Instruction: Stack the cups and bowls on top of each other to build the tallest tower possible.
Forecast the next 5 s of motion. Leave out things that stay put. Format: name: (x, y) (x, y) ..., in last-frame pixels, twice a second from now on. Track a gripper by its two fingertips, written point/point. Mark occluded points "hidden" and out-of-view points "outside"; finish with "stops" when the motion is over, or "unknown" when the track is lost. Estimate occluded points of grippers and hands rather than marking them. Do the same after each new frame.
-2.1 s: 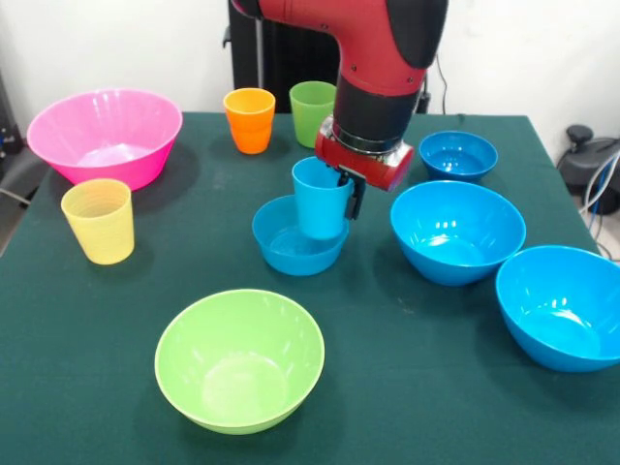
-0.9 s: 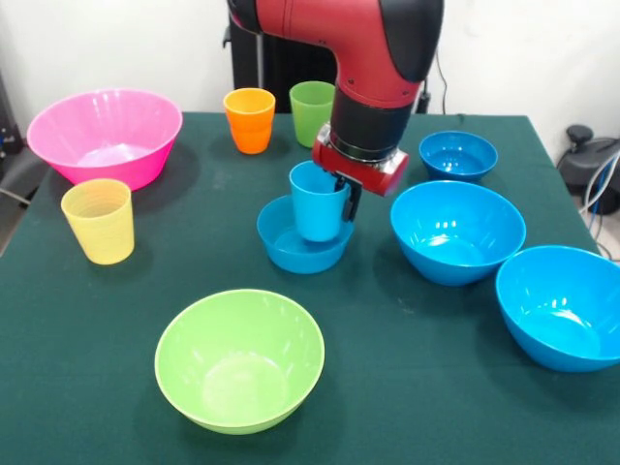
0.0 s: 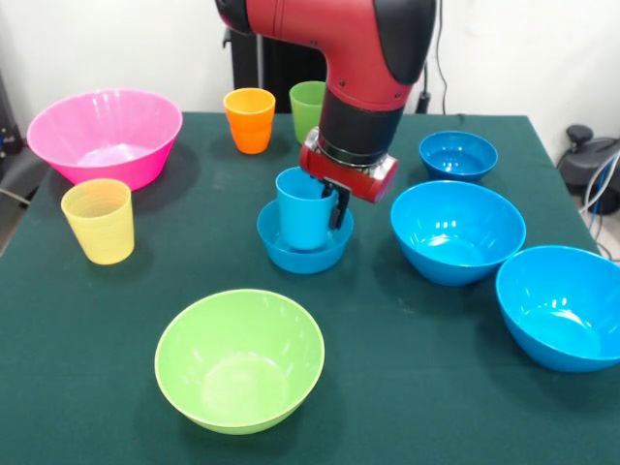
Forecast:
light blue cup: (306, 207) (306, 214) (309, 216) (313, 221) stops
gripper: (330, 227)/(330, 227) (330, 235)/(330, 235) (331, 236)/(331, 236) (344, 242)/(318, 229) (347, 242)/(318, 229) (347, 242)/(318, 228) (349, 237)/(319, 223) (353, 220)/(319, 206) (358, 202)/(323, 188) (420, 165)/(385, 153) (478, 137)/(445, 126)

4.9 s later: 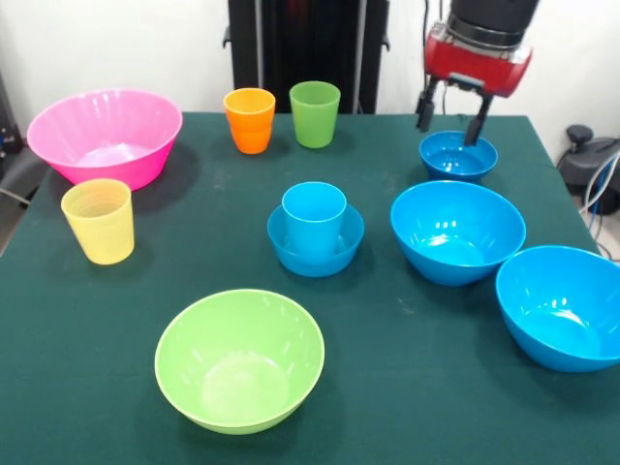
small dark blue bowl: (457, 159) (457, 159) (457, 159) (457, 159) (457, 159) (456, 159) (450, 157) (448, 156) (439, 155) (434, 151) (426, 129)
gripper: (460, 148)/(425, 137) (487, 130)/(455, 117) (476, 135)/(447, 122) (474, 151)/(447, 137) (501, 153)/(475, 139) (501, 163)/(476, 149) (486, 177)/(462, 162) (474, 187)/(452, 172) (460, 183)/(459, 182) (456, 181)/(456, 181) (448, 158)/(448, 158)

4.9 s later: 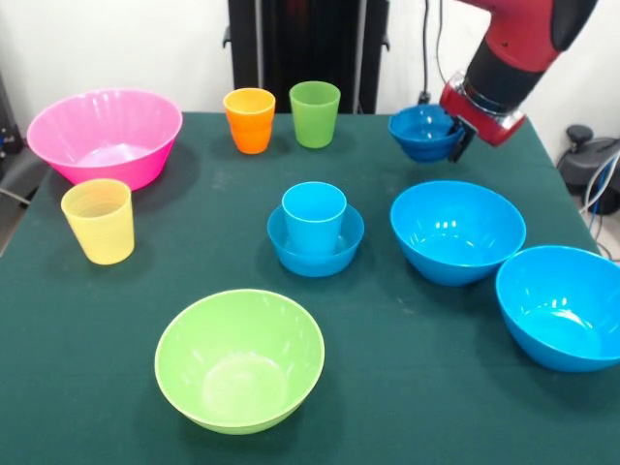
small dark blue bowl: (426, 133) (424, 114) (418, 135) (402, 156) (361, 157) (336, 158) (323, 158) (337, 157) (340, 156) (338, 156) (336, 160)
gripper: (449, 162)/(449, 162) (447, 144)/(447, 144) (443, 167)/(443, 167) (432, 187)/(432, 187) (381, 192)/(381, 192) (339, 192)/(339, 192) (352, 196)/(352, 196) (367, 194)/(367, 194) (369, 193)/(369, 193) (366, 193)/(366, 193) (364, 196)/(364, 196)

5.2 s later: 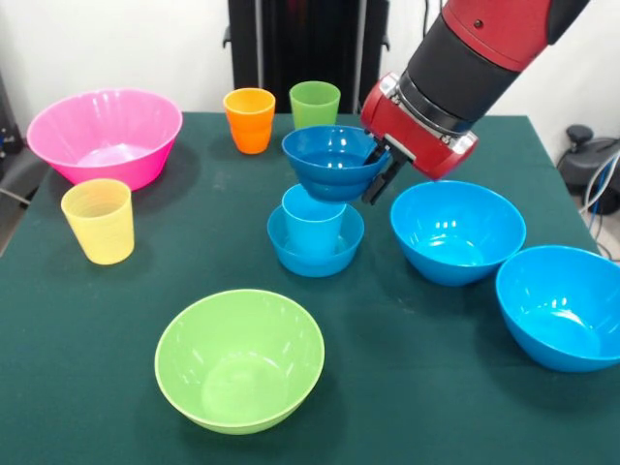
small dark blue bowl: (335, 163) (331, 171) (327, 175) (325, 172) (324, 172) (321, 177) (320, 179) (320, 179) (322, 180) (321, 186) (319, 191)
gripper: (363, 199)/(363, 199) (360, 206)/(360, 206) (353, 211)/(353, 211) (350, 209)/(350, 209) (349, 209)/(349, 209) (346, 212)/(346, 212) (344, 213)/(344, 213) (344, 213)/(344, 213) (345, 214)/(345, 214) (344, 221)/(344, 221) (344, 226)/(344, 226)

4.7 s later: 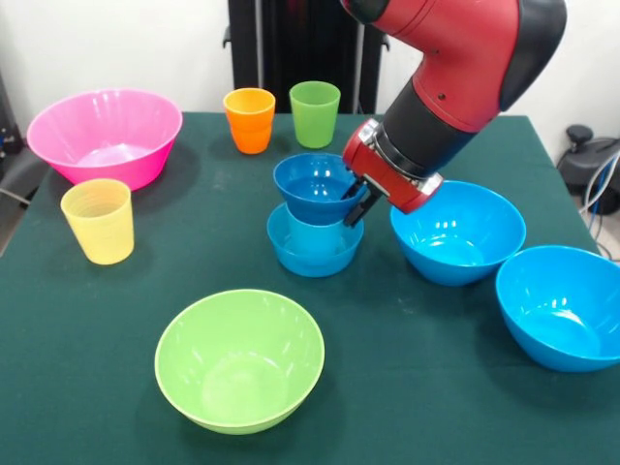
gripper: (344, 224)/(344, 224) (344, 226)/(344, 226) (355, 239)/(329, 217) (347, 232)/(321, 209) (348, 212)/(323, 188) (351, 209)/(325, 184) (348, 205)/(322, 180) (359, 192)/(332, 166) (368, 177)/(340, 150) (339, 166)/(310, 137) (331, 173)/(298, 143)

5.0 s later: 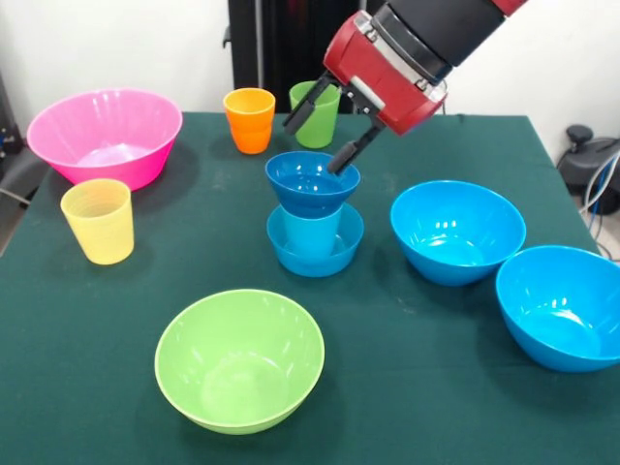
gripper: (329, 170)/(297, 140) (357, 205)/(319, 178) (369, 234)/(329, 211) (401, 247)/(361, 225) (400, 249)/(360, 228) (373, 268)/(332, 248) (360, 275)/(319, 255) (378, 308)/(334, 291) (392, 359)/(346, 347) (381, 369)/(338, 357) (377, 368)/(334, 357)

